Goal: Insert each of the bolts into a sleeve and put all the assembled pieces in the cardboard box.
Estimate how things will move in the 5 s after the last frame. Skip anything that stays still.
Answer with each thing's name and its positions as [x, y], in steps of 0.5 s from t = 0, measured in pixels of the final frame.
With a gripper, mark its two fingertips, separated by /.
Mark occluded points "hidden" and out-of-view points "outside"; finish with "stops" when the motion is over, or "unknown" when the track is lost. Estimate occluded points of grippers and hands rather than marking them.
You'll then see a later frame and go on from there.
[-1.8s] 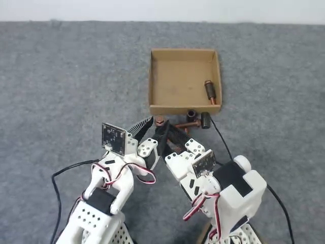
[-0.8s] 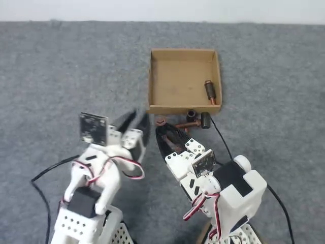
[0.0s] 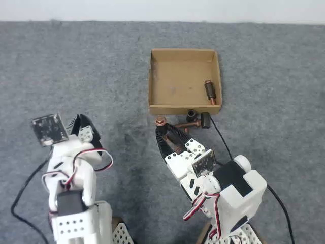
copper bolt: [161, 127] [167, 123] [193, 100] [209, 66] [206, 54] hidden [203, 91] [202, 91] [201, 91] stops
black sleeve: [161, 128] [167, 124] [193, 101] [209, 66] [206, 53] hidden hidden hidden hidden [199, 88] [199, 88]
left gripper: [78, 115]/[81, 114] [89, 122]/[92, 122] [99, 134]/[102, 134] [99, 136]/[103, 136] stops
right gripper: [157, 131]/[167, 126] [162, 127]/[172, 122] [188, 102]/[199, 100] [204, 67]/[215, 65] [201, 60]/[211, 58] [201, 76]/[211, 75] [197, 85]/[208, 84] [206, 84]/[217, 82] [217, 79]/[228, 78] [228, 75]/[240, 74] [225, 97]/[237, 97]

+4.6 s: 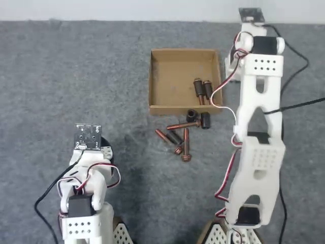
right gripper: [231, 74]/[242, 74] [224, 103]/[236, 102] [212, 121]/[225, 119] [201, 120]/[214, 118] [201, 119]/[213, 117] [200, 118]/[212, 116] [204, 125]/[215, 124] [209, 135]/[220, 134] [212, 141]/[222, 140] stops

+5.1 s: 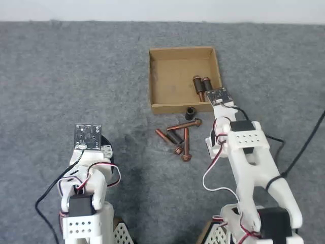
left gripper: [98, 135]/[102, 135] [98, 135]/[102, 135] [97, 135]/[100, 135] [95, 135]/[99, 135] [101, 135]/[105, 135] [111, 131]/[115, 132] [118, 120]/[122, 121] [152, 126]/[159, 130] [170, 121]/[179, 129] [175, 121]/[183, 129] [180, 121]/[187, 130]
right gripper: [212, 142]/[222, 140] [213, 141]/[223, 140] [215, 141]/[225, 140] [226, 146]/[236, 145] [240, 151]/[250, 153] stops

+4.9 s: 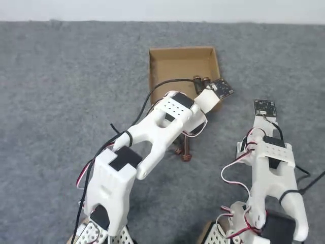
copper bolt: [186, 145] [189, 149] [192, 152] stops
copper bolt: [169, 142] hidden hidden hidden hidden hidden hidden hidden [162, 146] [162, 146] hidden
left gripper: [180, 121]/[187, 130] [182, 123]/[189, 132] [184, 126]/[192, 135] [187, 127]/[194, 136] [189, 128]/[195, 136] [191, 129]/[196, 136] [192, 129]/[196, 134] [188, 121]/[191, 125] [178, 103]/[182, 106] [189, 123]/[195, 130] [190, 128]/[196, 136]

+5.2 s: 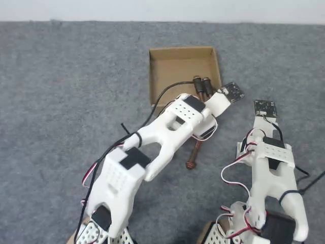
black sleeve: hidden hidden hidden hidden hidden hidden hidden hidden [249, 104] [229, 66] [199, 87]
left gripper: [190, 130]/[196, 137] [192, 124]/[197, 130] [193, 118]/[198, 123] [189, 111]/[193, 116] [160, 105]/[165, 108] [132, 113]/[138, 115] [110, 126]/[117, 126] [112, 130]/[118, 129] stops
right gripper: [242, 151]/[252, 152] [242, 151]/[252, 152] [242, 151]/[252, 152] [242, 150]/[252, 152] [242, 150]/[252, 152] [242, 151]/[252, 152] [242, 151]/[252, 152] [242, 150]/[252, 151] [244, 107]/[254, 107] [223, 69]/[235, 68] [193, 90]/[205, 87]

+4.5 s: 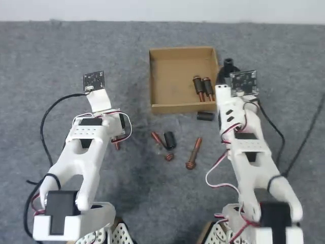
black sleeve: [229, 66] [199, 87] [169, 108] [160, 125] [157, 126] [160, 124] [160, 124] [160, 124] [160, 124] [161, 123] [166, 122]
copper bolt: [116, 134] [116, 134] [116, 134] [116, 134] [115, 120] [120, 73] [139, 79] [151, 94] [152, 99] [153, 99] [155, 101]
left gripper: [112, 129]/[118, 128] [112, 129]/[118, 128] [112, 129]/[118, 128] [112, 129]/[118, 128] [111, 114]/[117, 113] [115, 64]/[124, 63] [133, 72]/[144, 73] [144, 86]/[155, 88] [146, 92]/[157, 94] [147, 92]/[158, 94] [149, 94]/[160, 96]
right gripper: [223, 69]/[235, 68] [193, 90]/[205, 87] [164, 111]/[175, 106] [155, 128]/[166, 121] [152, 129]/[164, 123] [155, 127]/[167, 121] [155, 127]/[167, 120] [155, 127]/[167, 120] [155, 127]/[167, 120] [156, 126]/[168, 120] [160, 125]/[172, 119]

